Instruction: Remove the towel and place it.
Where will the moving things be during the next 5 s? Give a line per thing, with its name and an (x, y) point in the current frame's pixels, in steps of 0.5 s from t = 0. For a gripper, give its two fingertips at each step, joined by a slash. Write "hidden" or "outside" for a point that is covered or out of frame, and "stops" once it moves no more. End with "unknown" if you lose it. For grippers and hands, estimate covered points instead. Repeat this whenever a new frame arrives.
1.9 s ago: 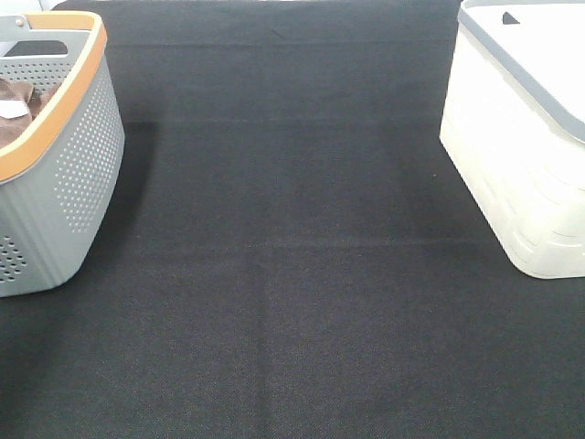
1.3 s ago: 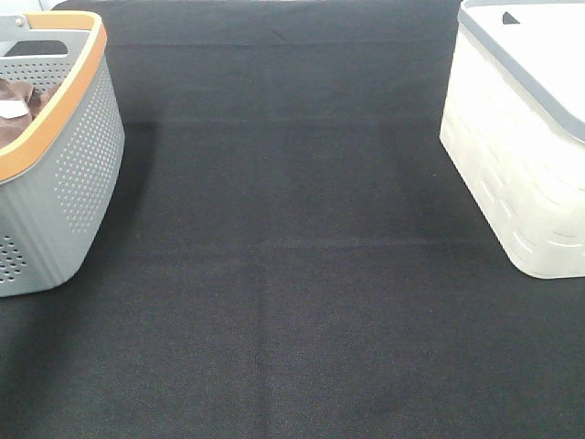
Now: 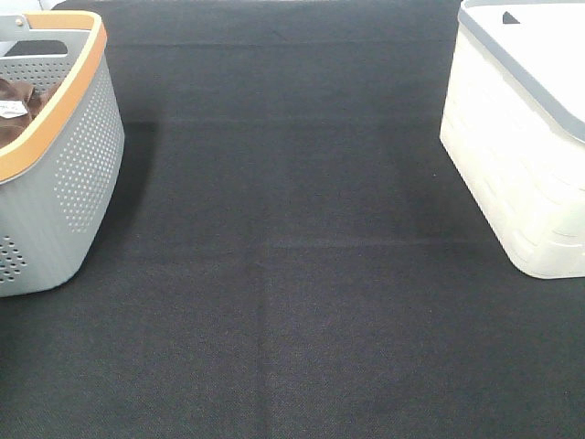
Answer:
brown towel: (7, 121) (7, 122) (7, 123) (9, 110) (10, 95) (7, 72) (42, 49) (63, 35) (145, 57) (231, 67) (297, 68)

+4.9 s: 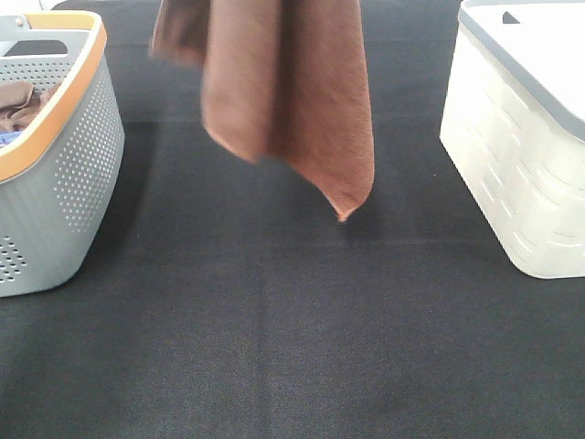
brown towel: (288, 64) (320, 78) (312, 78) (316, 78) (309, 67) (303, 63) (296, 58) (343, 88) (337, 75) (328, 65) (325, 69)
right gripper: outside outside (317, 1)/(320, 9) (319, 53)/(327, 70) (328, 90)/(338, 111) (314, 71)/(322, 94) (301, 53)/(306, 78) (259, 21)/(265, 49) (285, 27)/(291, 53) (318, 34)/(323, 57) (352, 33)/(356, 59)

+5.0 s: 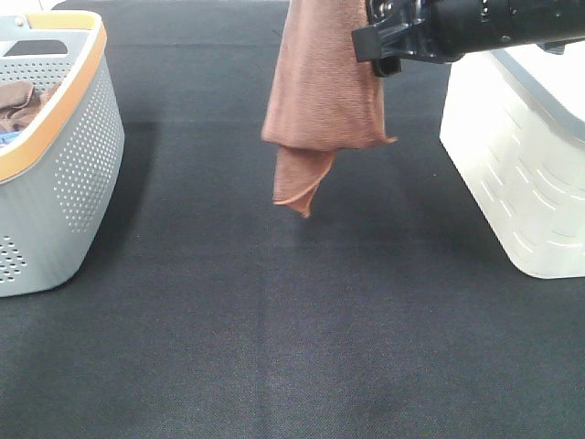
brown towel: (325, 69) (341, 78) (351, 82) (340, 75) (321, 69) (308, 70) (294, 71) (266, 58) (303, 69) (303, 65) (294, 64)
right gripper: (352, 33)/(356, 59) (349, 36)/(353, 61) (347, 39)/(351, 62) (351, 48)/(354, 70) (352, 63)/(355, 83) (336, 74)/(341, 94) (321, 85)/(326, 106) (263, 73)/(271, 98) (253, 99)/(260, 122) (287, 109)/(294, 128) (296, 110)/(303, 129)

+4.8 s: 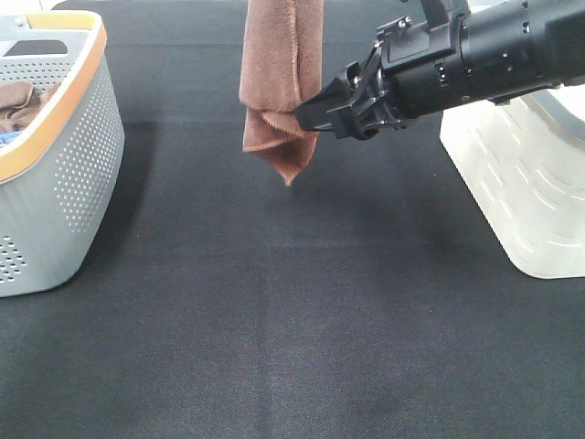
brown towel: (282, 60) (310, 68) (330, 66) (327, 60) (321, 58) (318, 59) (299, 63) (303, 48) (300, 57) (287, 81) (274, 105)
right gripper: (295, 111)/(303, 129) (296, 109)/(303, 128) (293, 91)/(300, 112) (328, 73)/(333, 95) (340, 64)/(344, 88) (347, 43)/(351, 66) (355, 23)/(358, 47) outside outside outside (358, 116)/(364, 126)

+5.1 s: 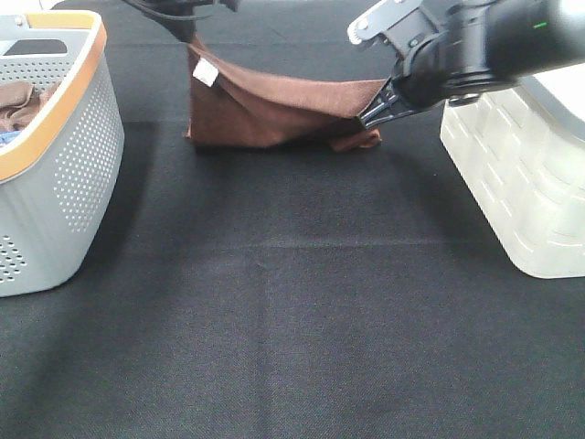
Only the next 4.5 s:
brown towel: (272, 108) (271, 143) (292, 168) (297, 202) (294, 227) stops
left gripper: (187, 42)/(193, 41) (208, 69)/(214, 68) (158, 154)/(165, 154) (154, 202)/(170, 207) (131, 211)/(179, 229) (108, 147)/(158, 163) (102, 84)/(113, 80) outside outside outside
right gripper: (358, 116)/(364, 126) (354, 155)/(361, 166) (400, 186)/(409, 202) (399, 229)/(406, 246) (389, 243)/(394, 261) (378, 236)/(385, 253) (399, 262)/(412, 282) (505, 344)/(523, 373) outside outside

